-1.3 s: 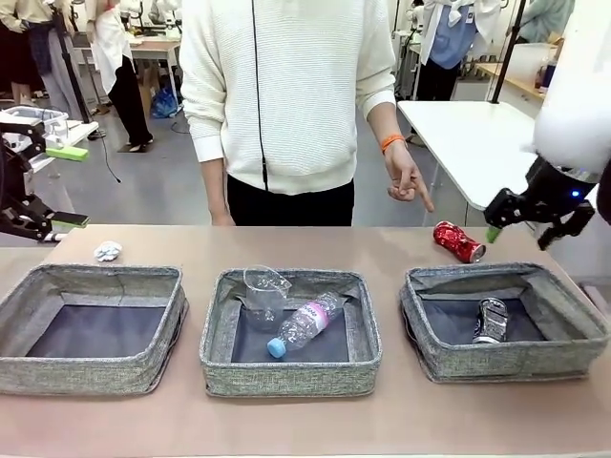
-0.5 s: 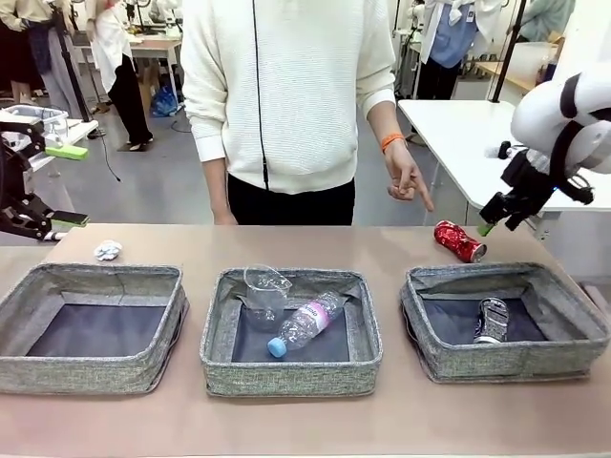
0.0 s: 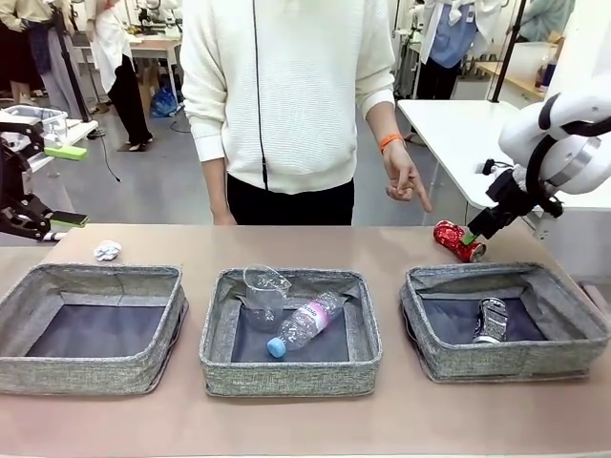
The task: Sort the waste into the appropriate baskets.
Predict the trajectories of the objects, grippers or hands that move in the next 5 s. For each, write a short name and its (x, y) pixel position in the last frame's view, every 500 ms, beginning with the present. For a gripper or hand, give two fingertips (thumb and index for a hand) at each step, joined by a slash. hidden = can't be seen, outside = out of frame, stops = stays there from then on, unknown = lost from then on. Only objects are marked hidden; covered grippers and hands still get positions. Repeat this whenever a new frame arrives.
crushed red can: (459, 242) (459, 242) (459, 242) (460, 242) (462, 239) (464, 235) (464, 212) (463, 184) (462, 156) (387, 118) (319, 82)
hand on the left: (237, 239)/(230, 251) (237, 239)/(230, 251) (237, 239)/(230, 251) (237, 239)/(230, 251) (236, 239)/(229, 251) (235, 239)/(228, 251) (228, 238)/(221, 250) (219, 237)/(213, 250) (211, 236)/(204, 249) (215, 237)/(208, 250) (226, 238)/(220, 250)
hand on the right: (400, 192)/(430, 212) (399, 192)/(429, 212) (399, 192)/(428, 212) (398, 193)/(427, 212) (397, 192)/(426, 210) (396, 191)/(426, 208) (377, 203)/(401, 219) (353, 217)/(369, 232) (328, 232)/(338, 245) (326, 235)/(333, 248) (332, 235)/(340, 249)
robot's right gripper: (481, 240)/(462, 244) (463, 241)/(445, 244) (452, 241)/(436, 243) (445, 246)/(441, 247) (448, 245)/(442, 246) (451, 244)/(444, 244) (481, 190)/(468, 183) (475, 193)/(461, 185) (468, 178)/(453, 171) (393, 124)/(376, 120) (313, 99)/(293, 95)

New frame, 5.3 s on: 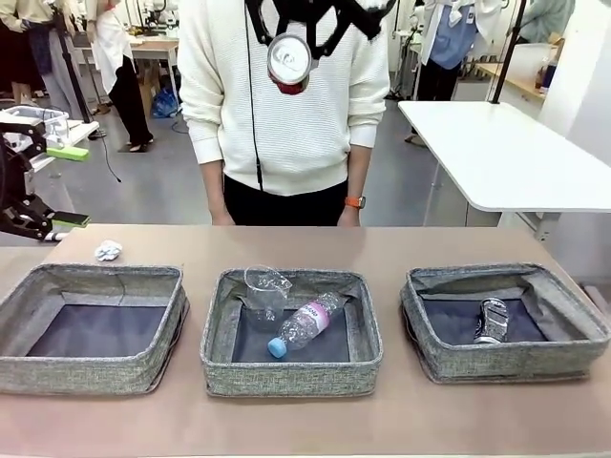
crushed red can: (289, 63) (289, 53) (289, 48) (289, 48) (289, 48) (289, 48) (289, 48) (344, 24) (476, 96) (497, 248) (495, 277)
hand on the left: (235, 239)/(228, 251) (241, 237)/(234, 250) (251, 236)/(243, 249) (249, 236)/(242, 249) (244, 236)/(236, 250) stops
hand on the right: (338, 236)/(346, 249) (344, 237)/(351, 250) (354, 236)/(360, 250) (353, 230)/(360, 244) (362, 205)/(360, 221) (385, 205)/(403, 225) (411, 214)/(457, 238) (411, 212)/(459, 235) (410, 211)/(456, 233) (406, 209)/(452, 231) (405, 209)/(451, 231)
robot's right gripper: (299, 83)/(277, 78) (300, 69)/(278, 64) (299, 71)/(277, 67) (299, 71)/(277, 67) (299, 71)/(277, 67) (299, 71)/(277, 67) (299, 71)/(277, 66) (344, 47)/(320, 44) (485, 120)/(462, 119) (497, 258)/(478, 251) (494, 293)/(476, 283)

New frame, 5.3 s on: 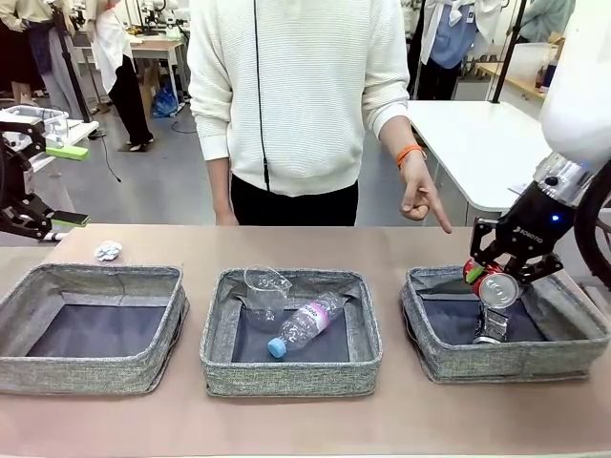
crushed red can: (491, 282) (489, 281) (453, 317) stops
hand on the left: (240, 239)/(232, 251) (238, 239)/(230, 251) (238, 239)/(230, 251) (236, 239)/(228, 251) (223, 238)/(216, 250) (221, 238)/(213, 250) (228, 238)/(221, 251) (236, 239)/(228, 251) (243, 239)/(235, 251) (242, 228)/(232, 241) (196, 195)/(158, 203)
hand on the right: (405, 210)/(450, 232) (402, 210)/(447, 232) (403, 208)/(448, 231) (393, 203)/(415, 230) (338, 226)/(346, 239) (335, 233)/(342, 247) (337, 235)/(344, 249) (339, 238)/(347, 251) (347, 239)/(354, 252) stops
robot's right gripper: (489, 293)/(472, 284) (495, 294)/(467, 278) (505, 295)/(460, 266) (506, 291)/(458, 260) (458, 184)/(438, 127) (457, 180)/(452, 114) (455, 168)/(449, 102) stops

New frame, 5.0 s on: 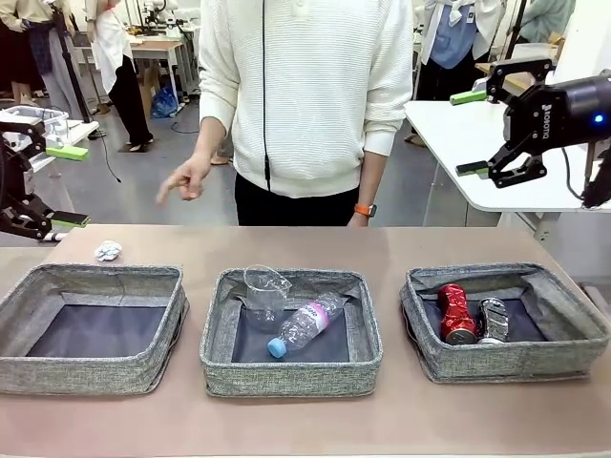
hand on the left: (196, 195)/(158, 203) (173, 202)/(134, 210) (162, 205)/(123, 214) (161, 207)/(123, 216) (159, 207)/(121, 217) (163, 209)/(125, 219) stops
robot's left gripper: (86, 158)/(86, 217) (86, 158)/(86, 217) (93, 166)/(84, 216) (95, 188)/(58, 197) (96, 188)/(55, 189) (106, 221)/(66, 218) (100, 203)/(60, 203) (105, 208)/(68, 208) (114, 234)/(78, 234) (117, 240)/(82, 241) (122, 231)/(88, 232)

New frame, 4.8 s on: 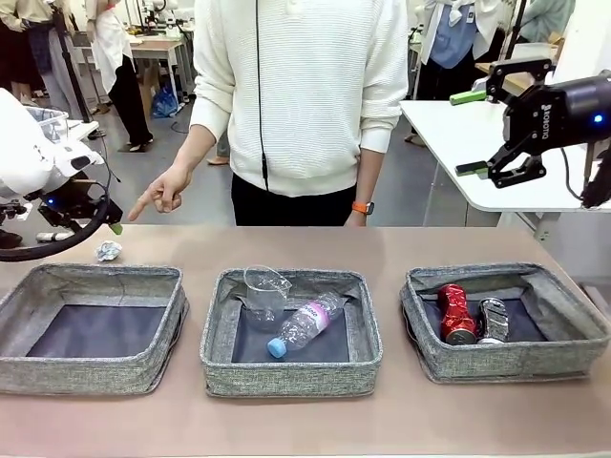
crumpled white paper: (108, 251) (108, 251) (108, 251) (108, 251) (105, 249) (101, 244) (96, 239) (59, 183) (56, 170) (123, 119) (233, 59)
hand on the left: (167, 208)/(129, 220) (167, 209)/(129, 222) (166, 210)/(128, 222) (164, 210)/(127, 222) (165, 210)/(129, 223) (167, 210)/(135, 223) (169, 210)/(140, 224) (217, 220)/(213, 227) (212, 232)/(206, 244) (207, 235)/(200, 249) (208, 236)/(201, 250)
hand on the right: (345, 239)/(351, 252) (344, 239)/(351, 252) (342, 239)/(349, 252) (342, 239)/(348, 252) (341, 239)/(348, 252) (340, 239)/(347, 252) (339, 239)/(346, 252) (321, 238)/(327, 251) stops
robot's left gripper: (120, 234)/(85, 235) (125, 236)/(92, 238) (122, 243)/(96, 245) (112, 250)/(105, 250) (110, 250)/(105, 250) (108, 250)/(105, 250) (93, 236)/(90, 236) (51, 185)/(47, 186) (59, 162)/(56, 163) (116, 125)/(112, 126) (227, 37)/(222, 38)

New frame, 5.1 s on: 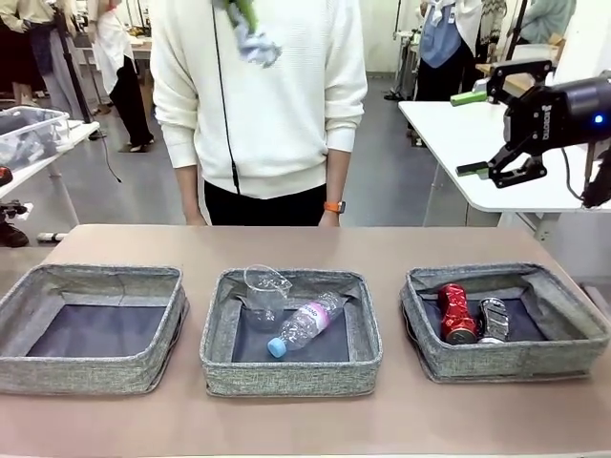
crumpled white paper: (256, 47) (282, 29) (289, 33) (290, 32) (290, 32) (290, 32) (290, 32) (289, 32) (241, 52) (177, 126) (112, 212)
hand on the left: (208, 237)/(201, 250) (220, 237)/(212, 250) (224, 237)/(217, 251) (231, 238)/(223, 251) (239, 228)/(229, 242) (210, 224)/(187, 241) (173, 222)/(134, 242) (170, 220)/(127, 239) (177, 219)/(133, 236) (179, 220)/(136, 238) (180, 221)/(138, 240)
hand on the right: (318, 239)/(326, 252) (325, 240)/(332, 253) (329, 240)/(336, 252) (331, 238)/(339, 251) (329, 236)/(337, 249) (326, 234)/(334, 247) (322, 231)/(331, 245) (332, 231)/(339, 244) (346, 233)/(354, 247) (351, 235)/(358, 248) (352, 237)/(359, 250)
robot's left gripper: (248, 26)/(242, 27) (278, 8)/(272, 8) (283, 18)/(278, 18) (285, 14)/(279, 15) (285, 14)/(279, 15) (285, 14)/(279, 15) (285, 14)/(279, 15) (285, 14)/(279, 15) (253, 32)/(248, 32) (42, 173)/(37, 171) (34, 248)/(29, 248)

